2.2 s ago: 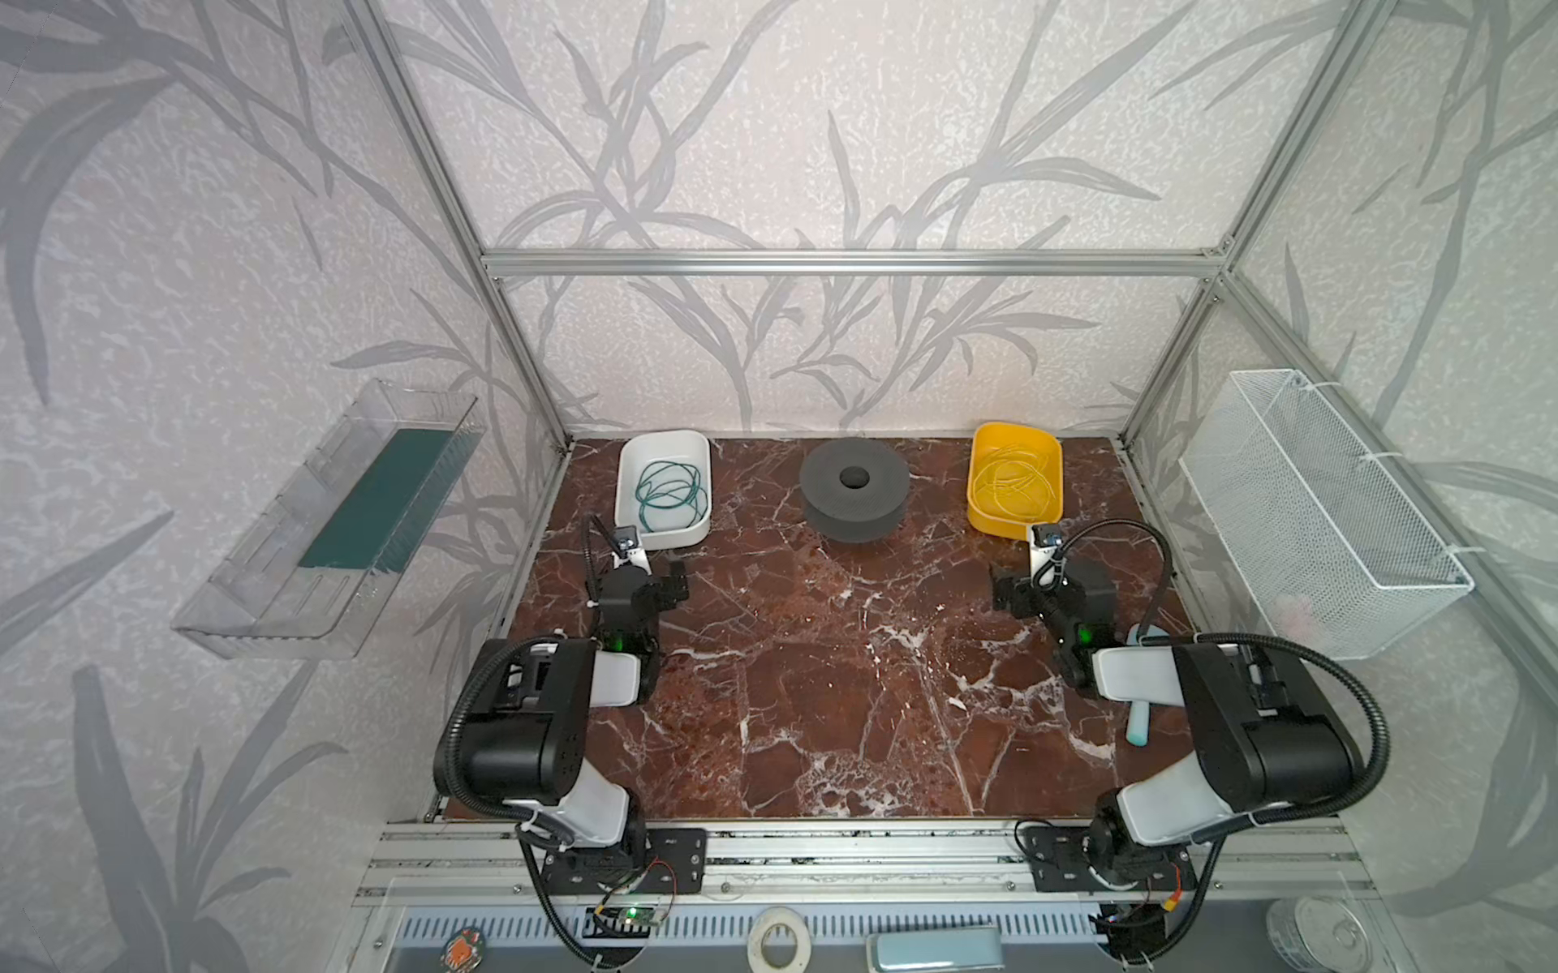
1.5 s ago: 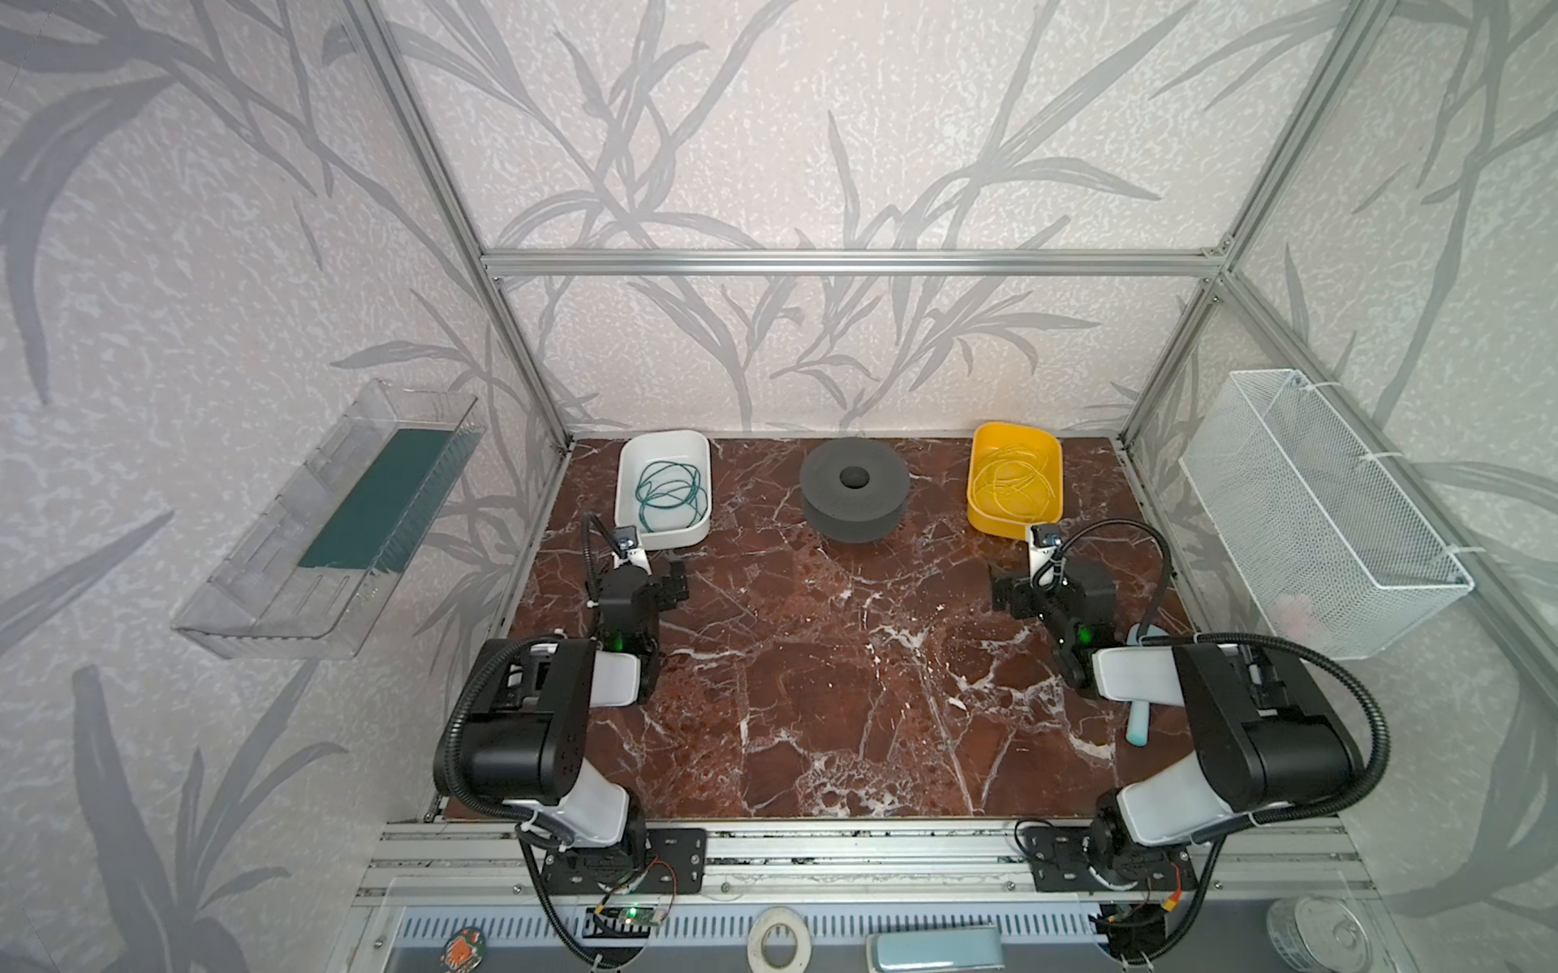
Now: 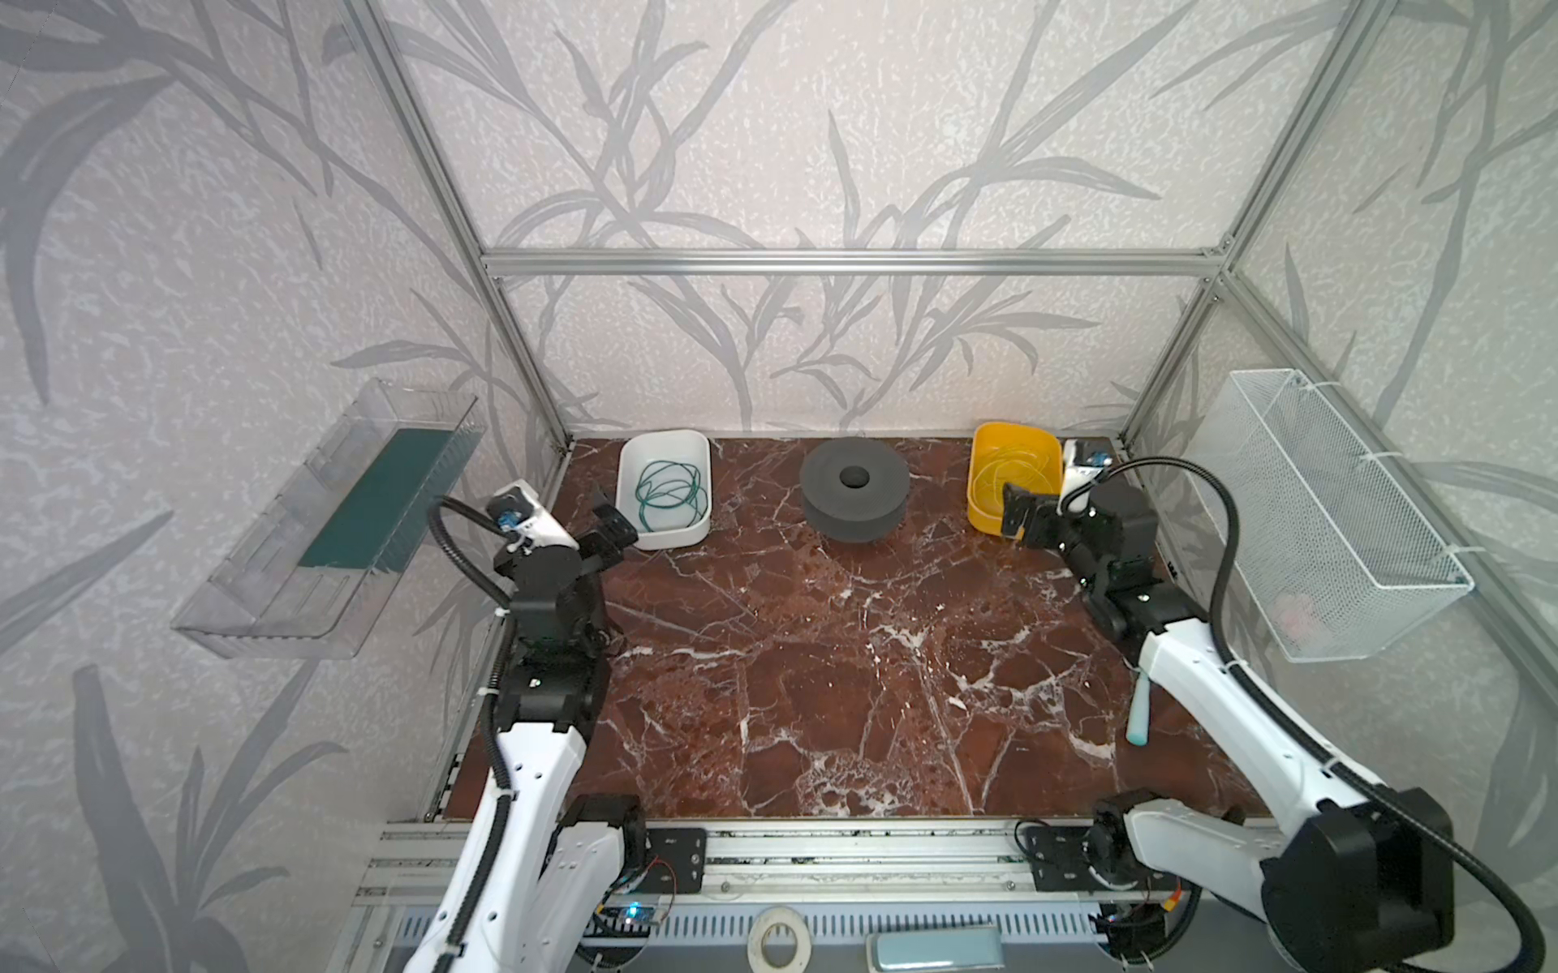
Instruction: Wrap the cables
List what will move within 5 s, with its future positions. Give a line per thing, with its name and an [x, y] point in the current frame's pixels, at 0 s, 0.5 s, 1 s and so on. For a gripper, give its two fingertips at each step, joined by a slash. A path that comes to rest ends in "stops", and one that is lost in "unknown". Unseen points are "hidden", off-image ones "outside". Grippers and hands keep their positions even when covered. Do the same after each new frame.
dark gray spool: [854, 489] [854, 489] [854, 489] [854, 489] [854, 489] [852, 484] [855, 488] [864, 535] [860, 607] [859, 654] [869, 667]
robot's left gripper: [528, 524]/[596, 488] [542, 572]/[591, 533] [628, 551]/[666, 532] [685, 547]/[720, 535] [705, 576]/[736, 562] [704, 592]/[734, 577] [699, 586]/[730, 571] [694, 588]/[723, 572] [710, 604]/[735, 588] [734, 627]/[759, 614] [734, 624]/[760, 611]
robot's right gripper: [1008, 487]/[1072, 492] [988, 555]/[1026, 569] [990, 561]/[1028, 576] [919, 515]/[949, 539] [886, 495]/[901, 520] [872, 490]/[881, 507] [875, 486]/[876, 487] [891, 537]/[891, 538] [882, 627]/[883, 628] [895, 670]/[896, 671] [905, 684]/[913, 691]

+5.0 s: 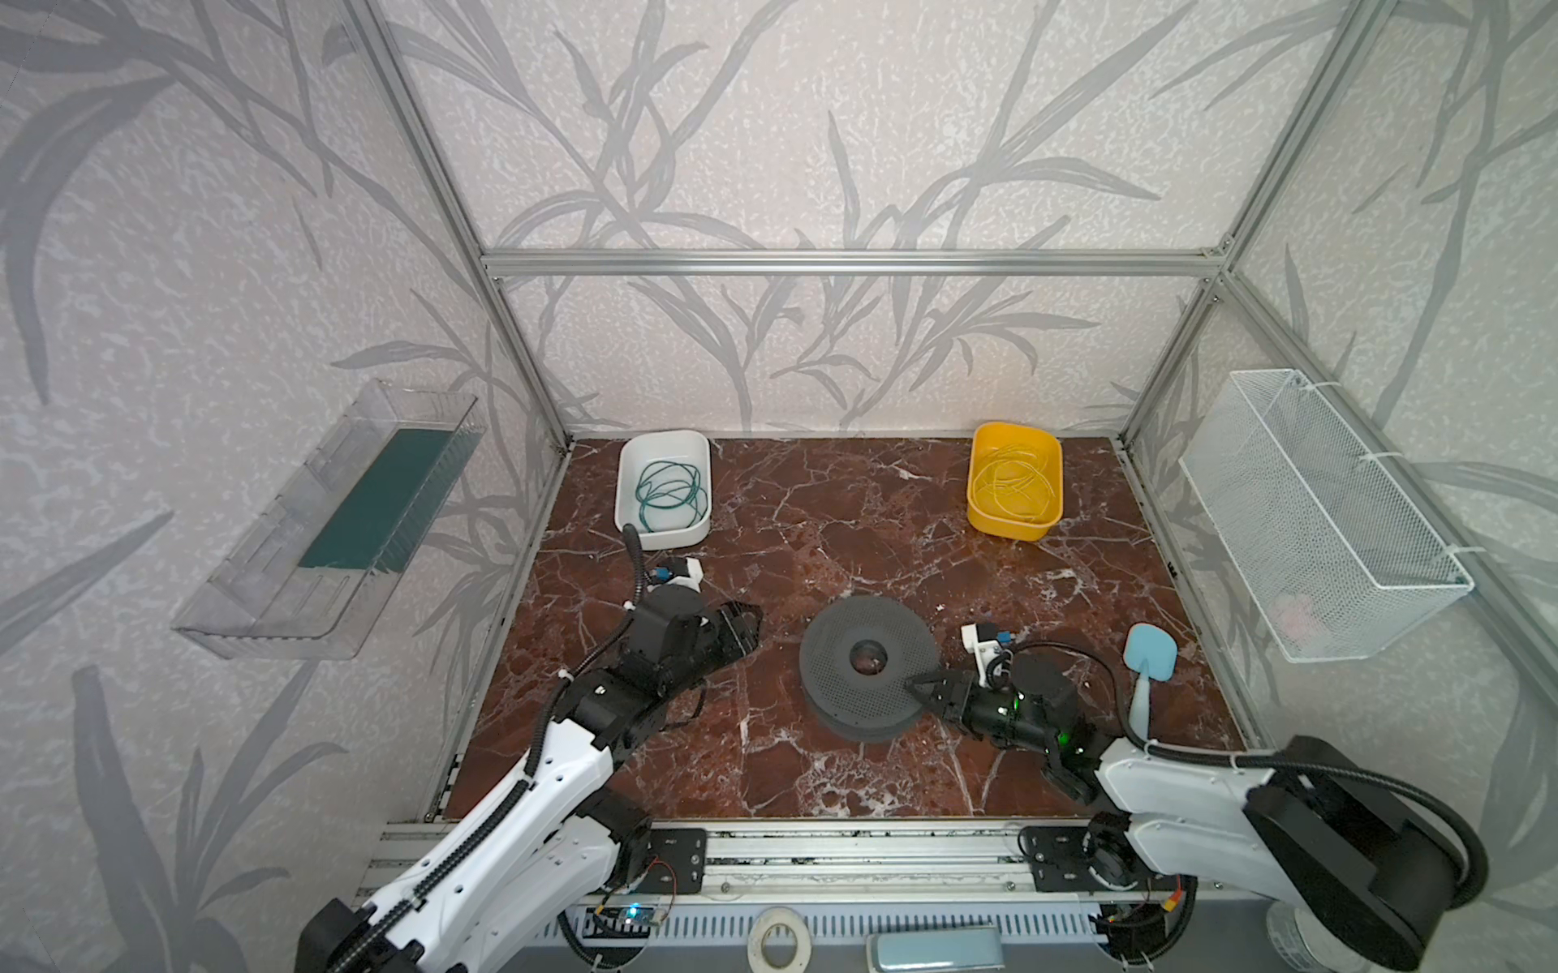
thin green cable: [672, 494] [672, 494] hidden [672, 494] [672, 494] [672, 494] [681, 492] [724, 484] [767, 476] [813, 482] [849, 516]
robot's left gripper: [734, 624]/[760, 611] [725, 594]/[764, 581] [657, 509]/[687, 493] [637, 491]/[664, 477] [632, 492]/[659, 481] [641, 511]/[667, 505] [641, 507]/[654, 506] [643, 495]/[644, 495] [656, 442]/[657, 442] [766, 499]/[767, 499] [813, 540]/[814, 540]
robot's right gripper: [905, 684]/[913, 691] [932, 669]/[955, 672] [887, 698]/[912, 680] [876, 635]/[914, 609] [869, 642]/[905, 615] [865, 648]/[900, 620] [865, 649]/[901, 621] [866, 648]/[901, 621] [871, 642]/[908, 616] [958, 553]/[986, 550] [911, 527]/[924, 530]

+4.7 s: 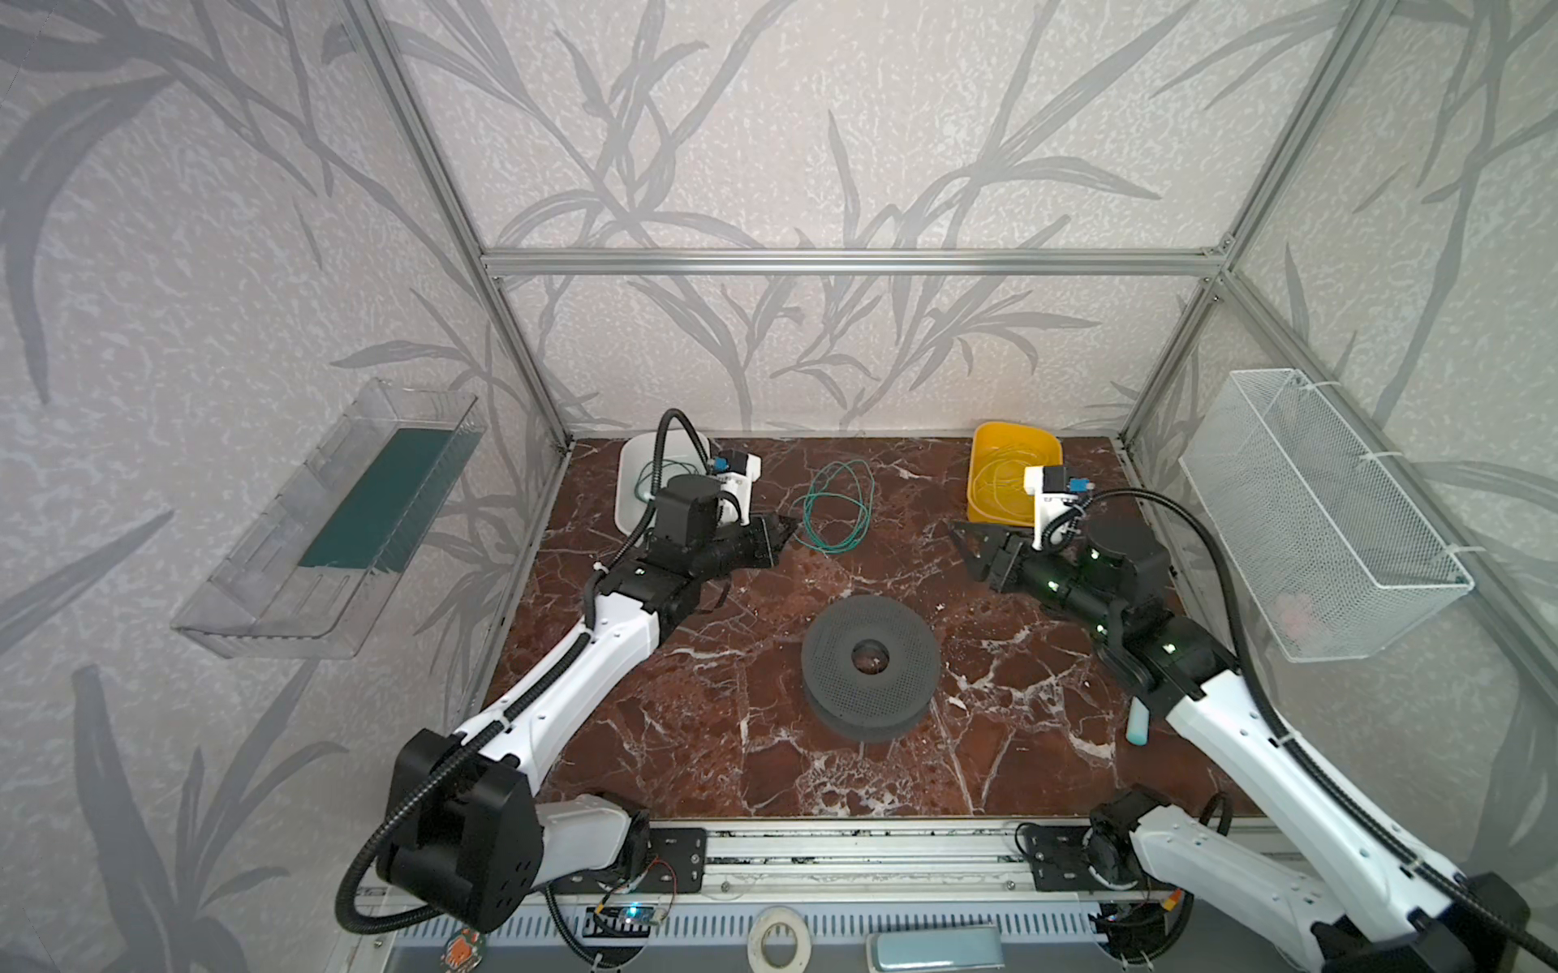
thin green cable: [837, 506] [857, 523] [864, 528] [878, 522] [906, 508] [962, 496] [949, 501] [932, 475] [921, 444] [909, 433] [906, 455]
robot's left gripper: [794, 523]/[795, 523] [818, 541]/[819, 541] [823, 547]/[823, 547] [823, 549]/[824, 549] [796, 542]/[797, 542] [756, 576]/[757, 576] [721, 564]/[725, 564] [701, 505]/[751, 510] [723, 537]/[780, 563] [718, 554]/[775, 596] [714, 518]/[768, 554]
robot's right gripper: [947, 528]/[970, 529] [908, 523]/[917, 525] [892, 530]/[901, 533] [895, 522]/[896, 522] [966, 504]/[967, 505] [1046, 482]/[1047, 483] [1022, 487]/[1023, 488] [1003, 462]/[1003, 462] [1023, 398]/[1023, 398] [1016, 390]/[1017, 391] [996, 420]/[997, 420]

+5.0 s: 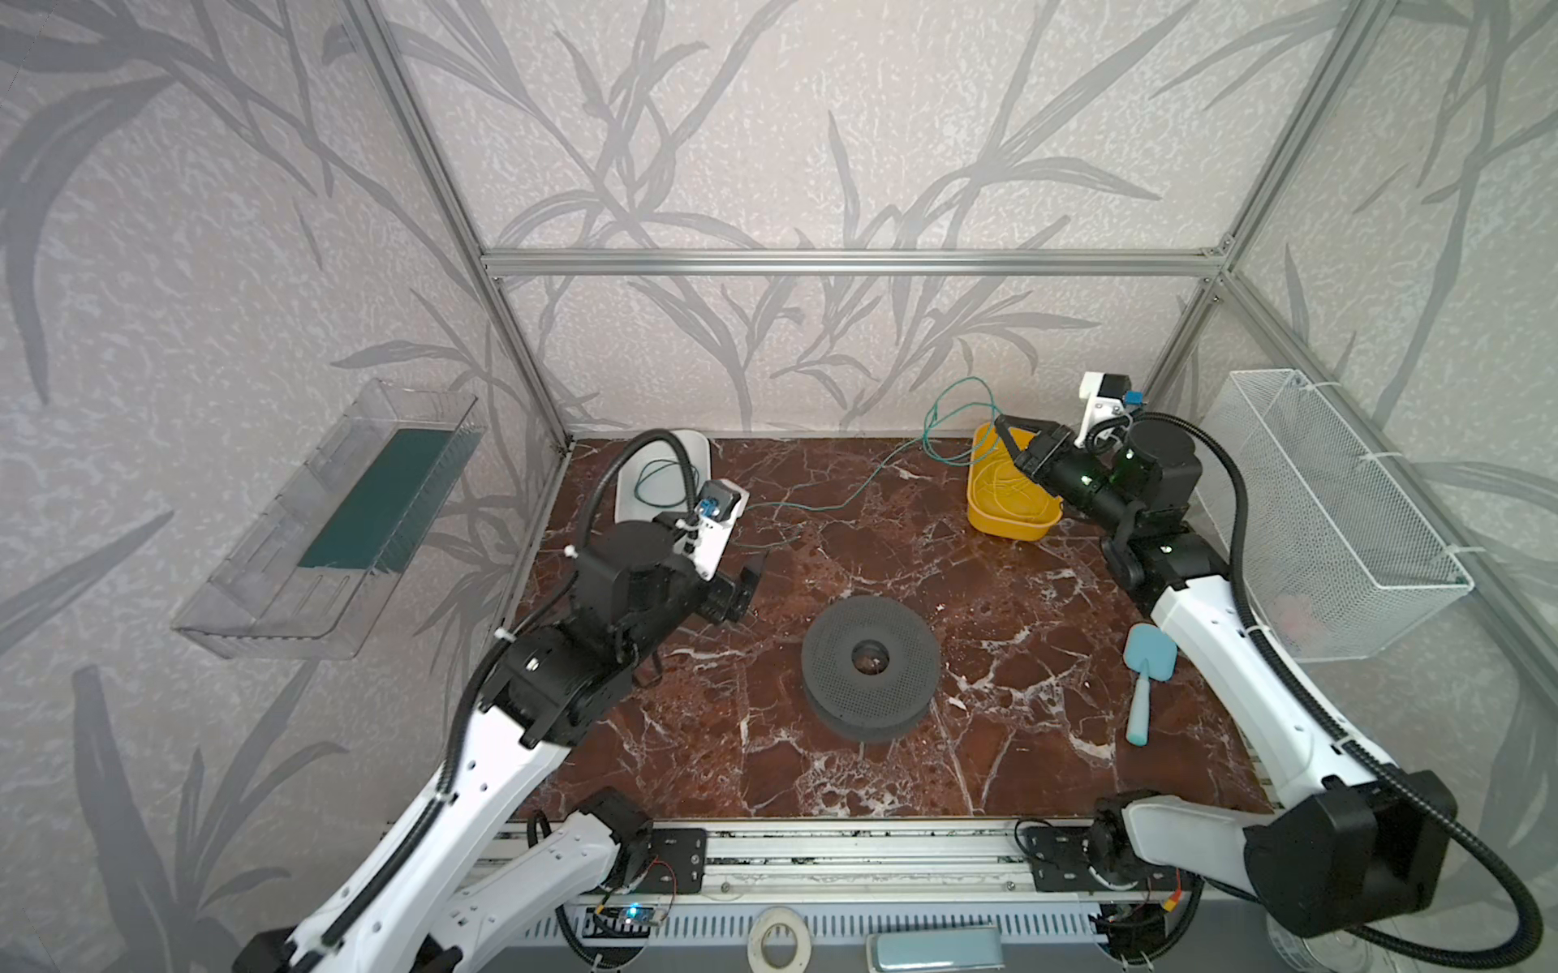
thin green cable: [906, 455] [903, 472] [896, 482] [876, 485] [857, 489] [866, 500] [878, 508] [885, 502] [884, 485] [908, 493] [909, 479]
robot's left gripper: [714, 518]/[768, 554] [817, 430]/[865, 461] [874, 476]/[903, 500] [889, 495]/[891, 496] [853, 472]/[854, 473] [857, 477]/[858, 478] [885, 491]/[885, 492] [870, 486]/[870, 487] [799, 452]/[800, 452] [726, 446]/[727, 446] [733, 492]/[733, 492]
robot's right gripper: [996, 420]/[997, 420] [990, 445]/[991, 446] [991, 455]/[992, 455] [984, 466]/[985, 467] [982, 479]/[996, 482] [929, 454]/[946, 464] [910, 447]/[919, 455] [941, 456]/[942, 457] [961, 512]/[961, 512] [1020, 525]/[1021, 526] [1039, 467]/[1039, 468]

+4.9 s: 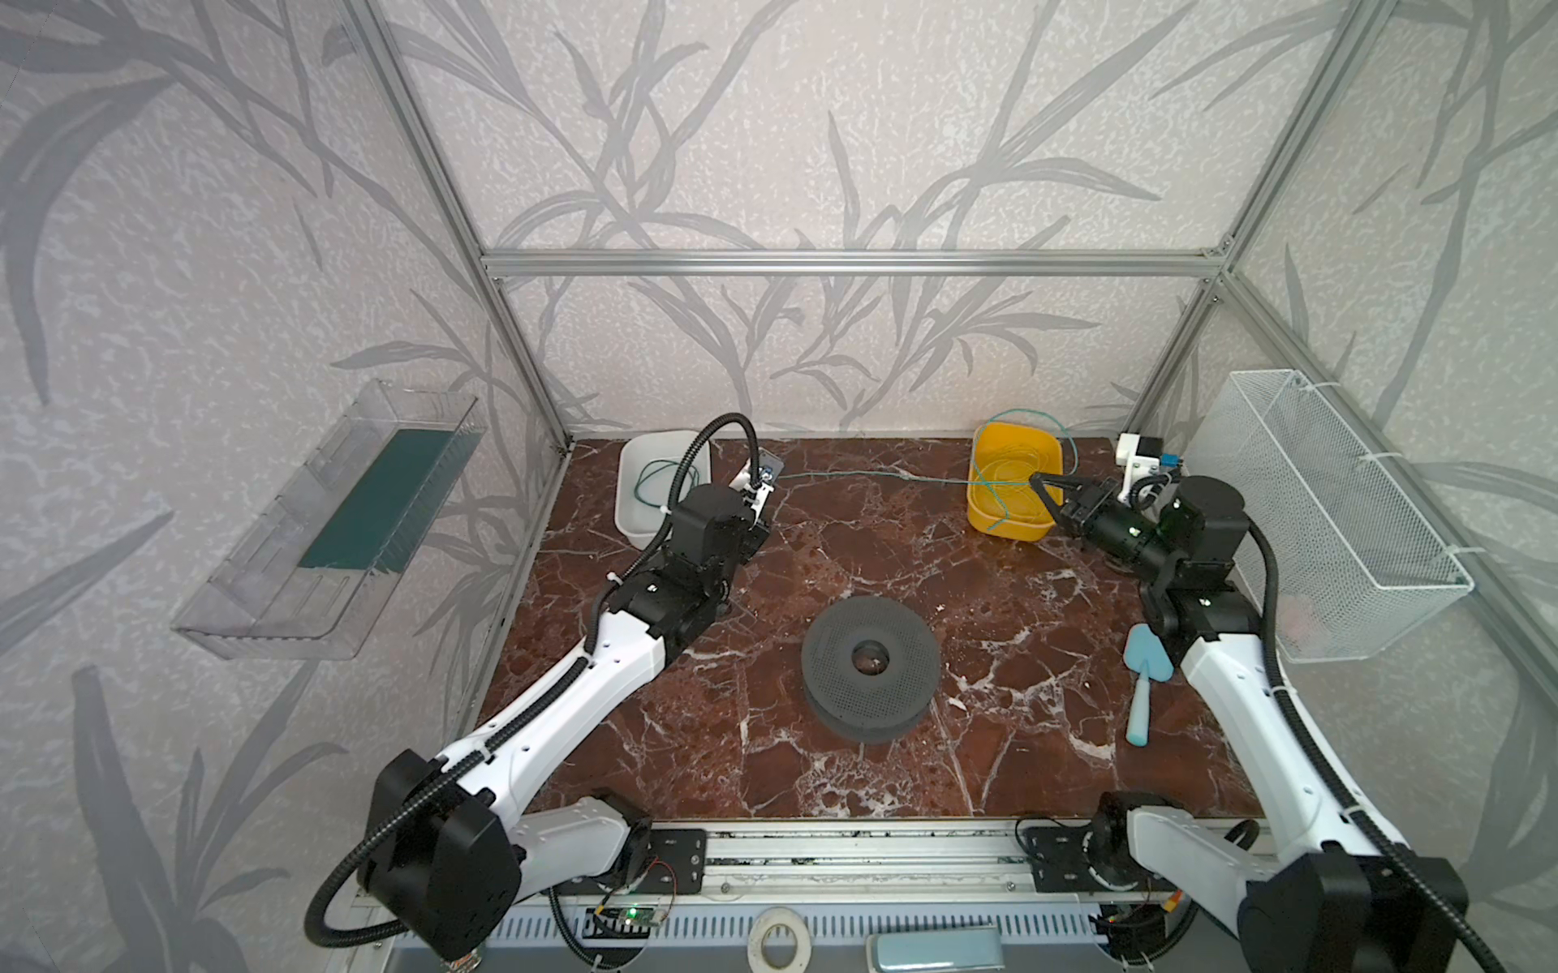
thin green cable: [915, 479] [885, 479] [856, 489] [838, 502] [823, 478] [784, 494] [786, 511] [810, 522] [809, 531] stops
robot's left gripper: [731, 486]/[732, 487] [743, 513]/[744, 514] [706, 460]/[751, 492] [823, 414]/[857, 465] [851, 422]/[871, 463] [894, 437]/[906, 469] [873, 459]/[881, 477] [872, 465]/[872, 466] [862, 450]/[863, 451] stops
robot's right gripper: [1036, 475]/[1036, 476] [1027, 455]/[1027, 456] [985, 456]/[985, 457] [971, 447]/[972, 448] [965, 437]/[965, 438] [954, 448]/[955, 449] [952, 459]/[953, 460] [950, 450]/[961, 462] [943, 465]/[953, 474] [923, 443]/[928, 450] [897, 449]/[898, 450]

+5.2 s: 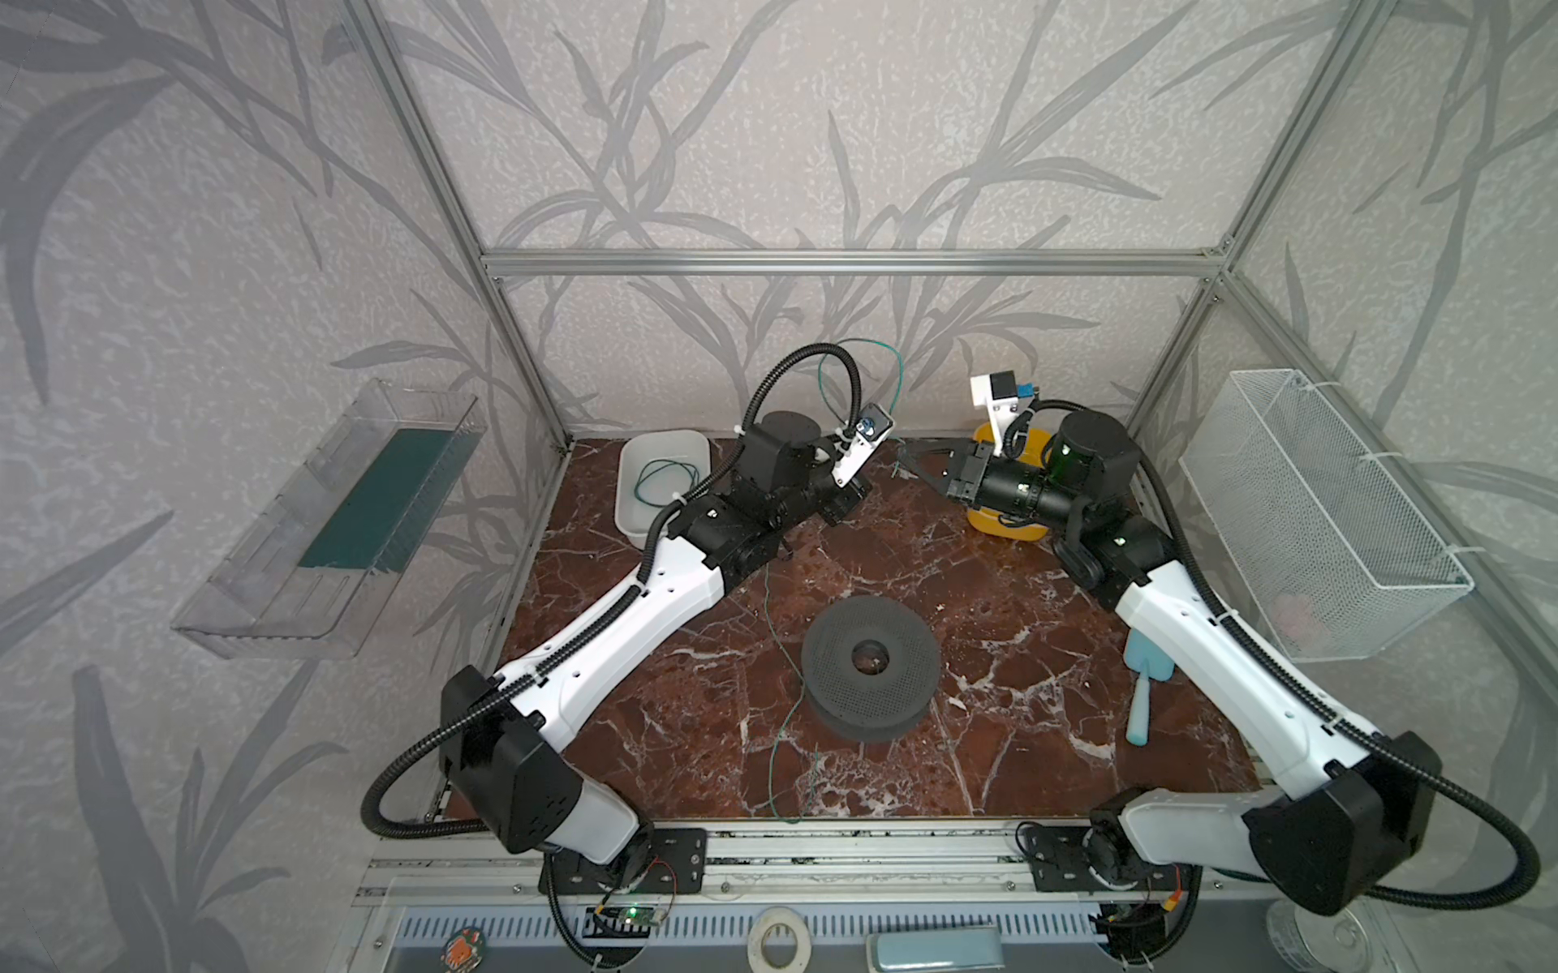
thin green cable: [811, 540] [794, 544] [785, 537] [765, 527] [744, 521] [782, 535] [798, 538] [786, 546] [792, 553] [802, 560] [812, 568]
robot's left gripper: [864, 454]/[865, 455] [857, 469]/[858, 470] [812, 483]/[812, 484] [763, 465]/[764, 466] [756, 449]/[757, 450] [793, 460]/[793, 461] [817, 470]/[817, 471] [822, 477]/[822, 478] [816, 480]/[817, 491] [817, 400]/[848, 454] [907, 443]/[940, 485]
robot's right gripper: [898, 452]/[898, 452] [952, 433]/[953, 434] [1043, 420]/[1044, 421] [1077, 462]/[1079, 463] [1087, 466]/[1089, 467] [1041, 447]/[1058, 466] [998, 401]/[1003, 430] [956, 368]/[958, 388] [958, 386]/[959, 387] [940, 392]/[941, 393] [932, 403]/[932, 404]

